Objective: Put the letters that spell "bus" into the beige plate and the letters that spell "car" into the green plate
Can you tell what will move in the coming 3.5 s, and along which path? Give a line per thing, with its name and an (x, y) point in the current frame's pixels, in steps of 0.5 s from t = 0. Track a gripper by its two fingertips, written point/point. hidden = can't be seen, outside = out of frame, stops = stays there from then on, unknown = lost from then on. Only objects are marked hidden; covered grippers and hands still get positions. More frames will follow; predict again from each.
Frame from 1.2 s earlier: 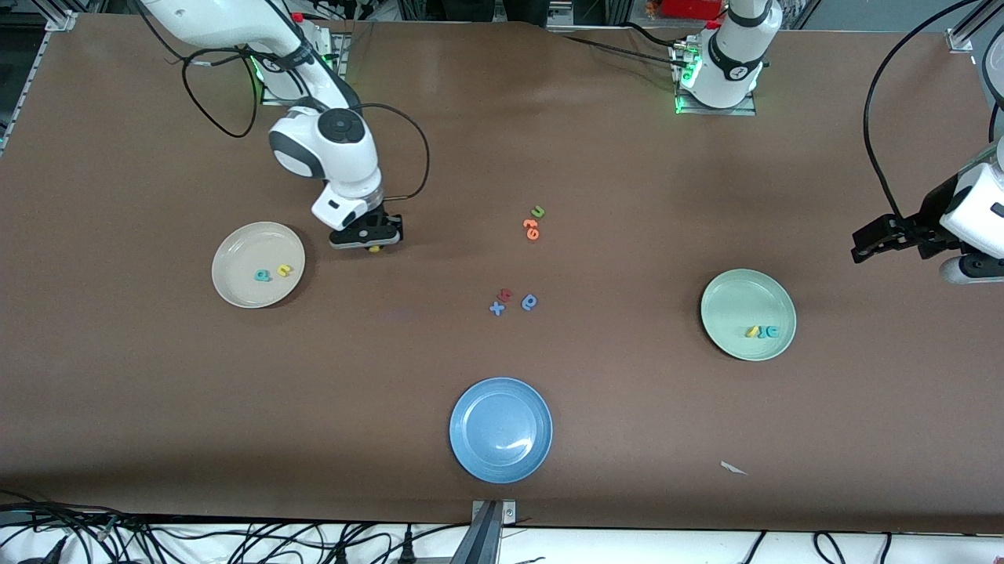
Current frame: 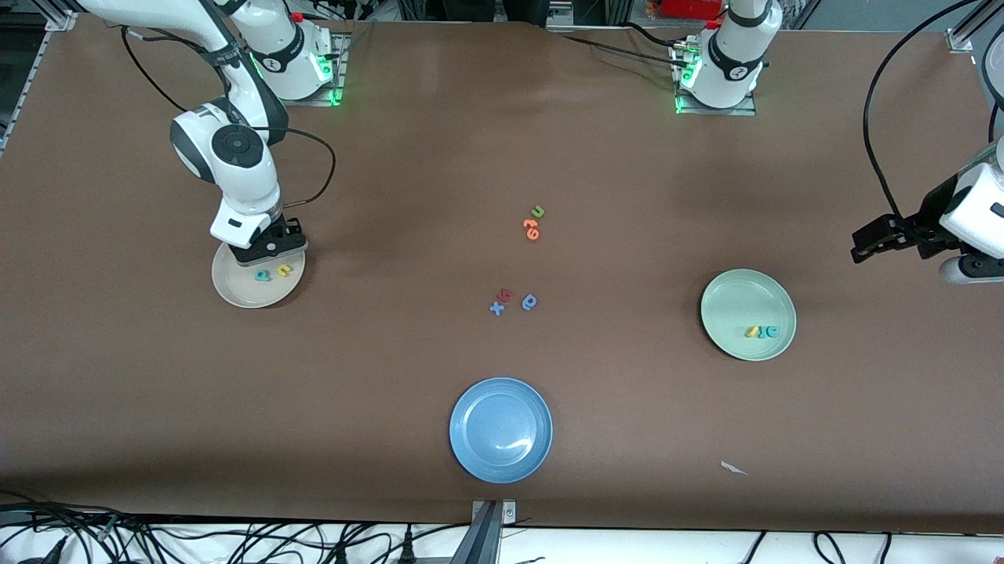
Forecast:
robot's right gripper: (263, 257)/(276, 254) (247, 258)/(285, 248) (251, 247)/(297, 243) (231, 243)/(282, 239) (162, 232)/(219, 229) (133, 223)/(189, 221) stops

